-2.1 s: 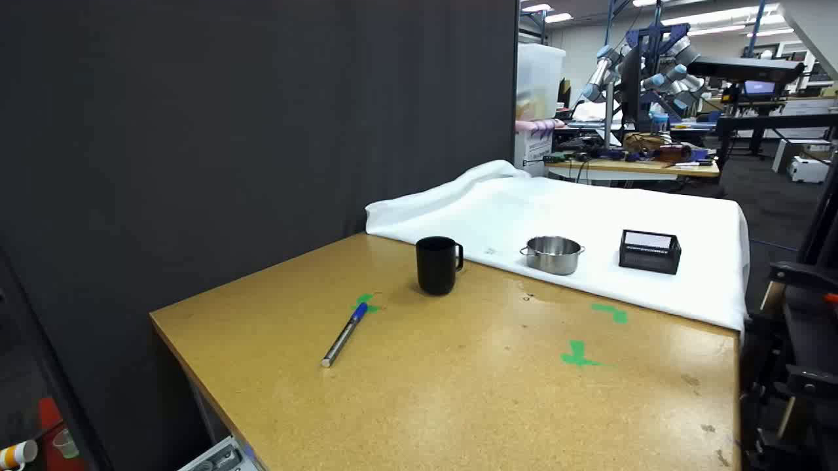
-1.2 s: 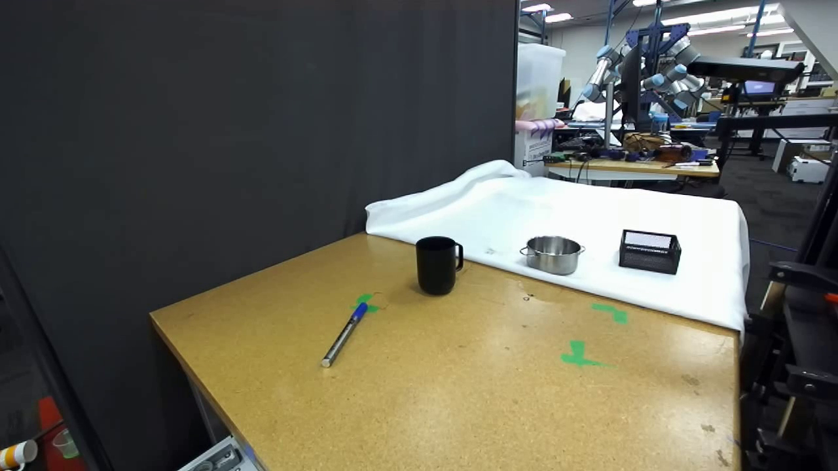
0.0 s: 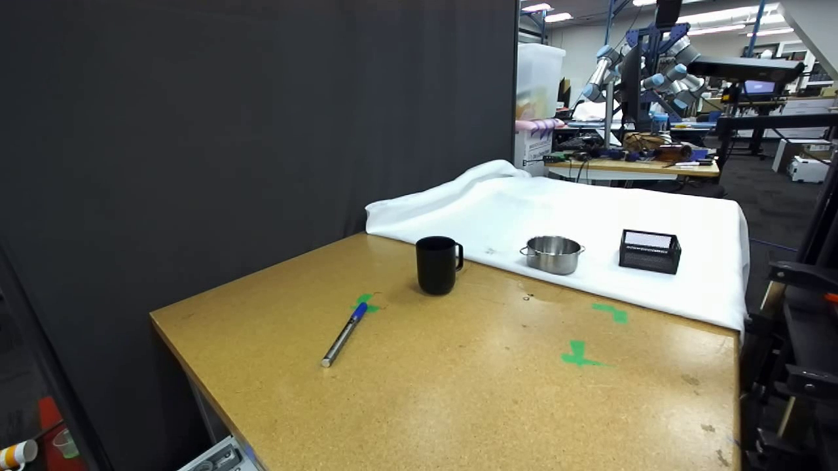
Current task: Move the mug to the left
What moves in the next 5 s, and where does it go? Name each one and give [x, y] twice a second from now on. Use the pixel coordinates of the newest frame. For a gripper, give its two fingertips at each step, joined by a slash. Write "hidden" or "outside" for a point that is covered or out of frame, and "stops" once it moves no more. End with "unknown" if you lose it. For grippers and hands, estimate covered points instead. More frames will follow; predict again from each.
gripper: [663, 26]/[666, 23] [602, 58]/[615, 60] [588, 66]/[607, 68] [577, 88]/[598, 93] [543, 149]/[569, 160] [516, 161]/[545, 171] [481, 162]/[507, 172] [465, 185]/[491, 192] [461, 191]/[487, 199] [460, 197]/[488, 205] [457, 219]/[483, 230]

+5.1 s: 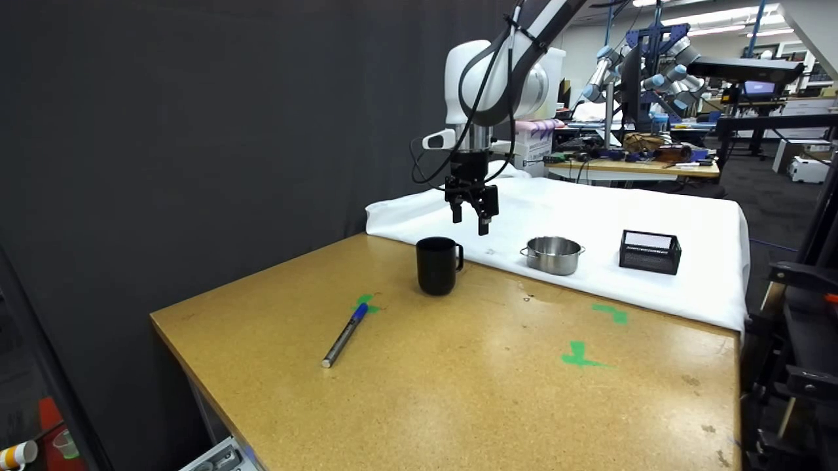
black mug: [437, 266] [437, 266] [438, 266] [438, 267] [437, 267] [433, 267] [431, 267] [429, 281] [427, 296] [433, 321] [443, 314]
gripper: [457, 221]/[482, 233] [452, 231]/[474, 245] [434, 228]/[457, 243] [431, 239]/[455, 252] [439, 250]/[460, 259] [446, 253]/[454, 257] [447, 253]/[452, 255] [437, 253]/[443, 255] [444, 277]/[451, 280] [456, 309]/[464, 313] [464, 294]/[471, 297]

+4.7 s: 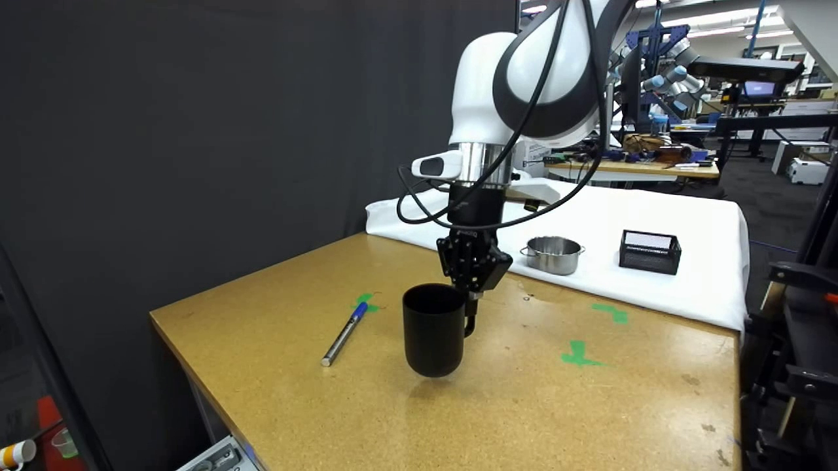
black mug: [435, 330] [447, 308] [459, 313] [461, 319] [459, 322] [459, 324] [459, 326] [463, 330] [466, 332] [463, 330] [458, 330]
gripper: [459, 308]/[467, 313] [470, 289]/[477, 293] [480, 292]/[489, 295] [479, 298]/[487, 301] [461, 295]/[484, 302] [444, 289]/[485, 302] [436, 294]/[478, 308] [429, 292]/[471, 305] [417, 274]/[460, 285] [416, 263]/[460, 271] [421, 217]/[461, 223]

